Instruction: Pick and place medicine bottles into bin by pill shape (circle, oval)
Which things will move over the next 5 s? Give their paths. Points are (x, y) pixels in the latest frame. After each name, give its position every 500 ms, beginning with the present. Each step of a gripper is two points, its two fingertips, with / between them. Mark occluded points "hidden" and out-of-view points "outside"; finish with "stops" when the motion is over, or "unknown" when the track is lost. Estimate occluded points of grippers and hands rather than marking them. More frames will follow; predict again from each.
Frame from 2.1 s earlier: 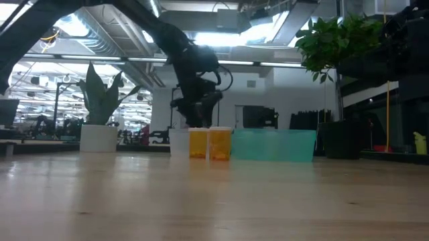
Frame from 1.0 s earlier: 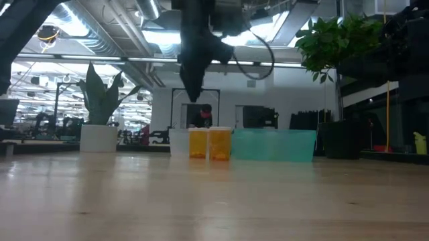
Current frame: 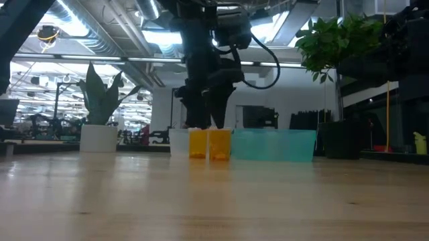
amber pill bottle with white cap: (220, 144) (220, 144) (220, 144) (219, 144) (221, 144) (223, 144) (224, 144) (225, 144) (224, 144) (223, 142) (216, 125)
robot's left gripper: (204, 128)/(218, 127) (210, 126)/(229, 124) (213, 125)/(233, 123) (205, 126)/(224, 125) (206, 126)/(227, 124) (208, 146)/(228, 148) (216, 136)/(237, 136) (212, 136)/(233, 137) (212, 136)/(233, 137) (215, 136)/(231, 136) (212, 114)/(224, 114)

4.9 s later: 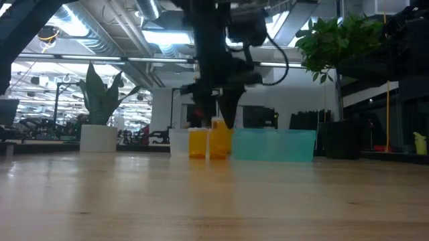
amber pill bottle with white cap: (222, 134) (194, 88) (191, 113) (189, 129) (187, 135) (188, 145) stops
robot's left gripper: (215, 126)/(228, 127) (192, 83)/(199, 85) (187, 110)/(195, 110) (189, 130)/(197, 130) (183, 130)/(192, 131) (182, 130)/(193, 131) (192, 102)/(201, 101) (190, 58)/(193, 54) (180, 88)/(183, 85) (176, 124)/(189, 124) (181, 141)/(195, 143)

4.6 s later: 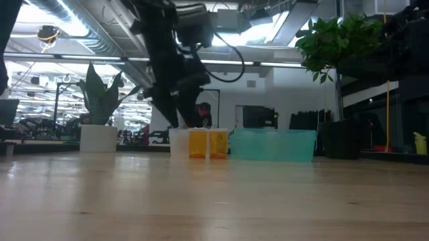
amber pill bottle with white cap: (198, 143) (197, 143) (197, 143) (199, 142) (201, 110) (196, 102) (185, 124) (190, 143) (194, 148) stops
robot's left gripper: (178, 126)/(191, 127) (186, 139)/(201, 141) (191, 134)/(207, 136) (193, 136)/(205, 136) (190, 107)/(200, 106) (181, 109)/(190, 109) (177, 122)/(186, 123) (180, 121)/(191, 122) (195, 118)/(206, 116) (189, 116)/(198, 114) (196, 118)/(205, 116)

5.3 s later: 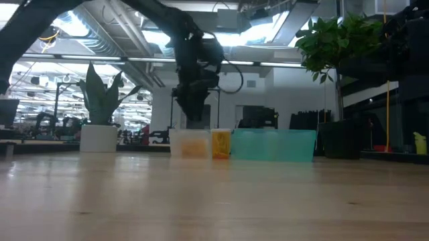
amber pill bottle with white cap: (190, 147) (190, 147) (190, 147) (190, 147) (191, 147) (194, 146) (197, 130) (200, 96) (220, 46) (213, 61) (224, 88)
robot's left gripper: (192, 121)/(199, 121) (188, 140)/(193, 140) (190, 140)/(194, 139) (192, 143)/(194, 140) (189, 150)/(191, 149) (194, 151)/(196, 151) (195, 142)/(197, 141) (200, 102)/(201, 99) (228, 35)/(223, 25) (216, 67)/(216, 60) (222, 86)/(226, 81)

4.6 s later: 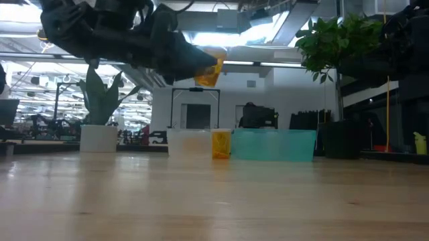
amber pill bottle with white cap: (210, 67) (227, 93) (243, 119) (250, 129) (250, 130) (254, 127) (255, 128) (255, 132) (251, 138) (248, 143) (247, 145)
robot's left gripper: (214, 69)/(216, 63) (227, 94)/(231, 90) (251, 120)/(258, 119) (249, 132)/(256, 132) (251, 130)/(257, 129) (255, 127)/(261, 126) (256, 127)/(262, 126) (255, 132)/(261, 131) (252, 138)/(258, 137) (248, 145)/(257, 143) (248, 145)/(257, 143)
robot's right gripper: (341, 63)/(338, 69) (341, 63)/(338, 69) (341, 63)/(338, 69) (341, 63)/(338, 69) (340, 102)/(337, 105) (318, 123)/(318, 125) (291, 155)/(292, 152) (263, 139)/(265, 139) (263, 139)/(266, 140) (259, 135)/(262, 136) (261, 136)/(263, 137)

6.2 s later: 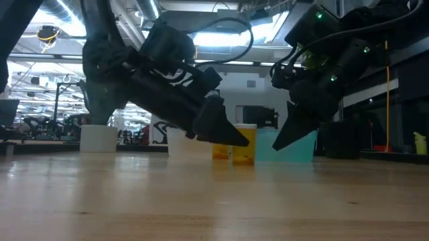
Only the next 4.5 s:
robot's left gripper: (239, 142)/(246, 143) (231, 124)/(237, 124) (227, 134)/(234, 133) (220, 144)/(227, 142) (209, 142)/(215, 141) (213, 106)/(215, 103) (211, 112)/(215, 107) (214, 131)/(217, 128) (228, 131)/(231, 127) (230, 135)/(233, 131)
robot's right gripper: (273, 148)/(275, 147) (274, 149)/(276, 149) (274, 148)/(276, 148) (274, 148)/(276, 148) (275, 149)/(276, 149) (303, 139)/(306, 138) (407, 72)/(400, 80) (424, 56)/(412, 67) stops

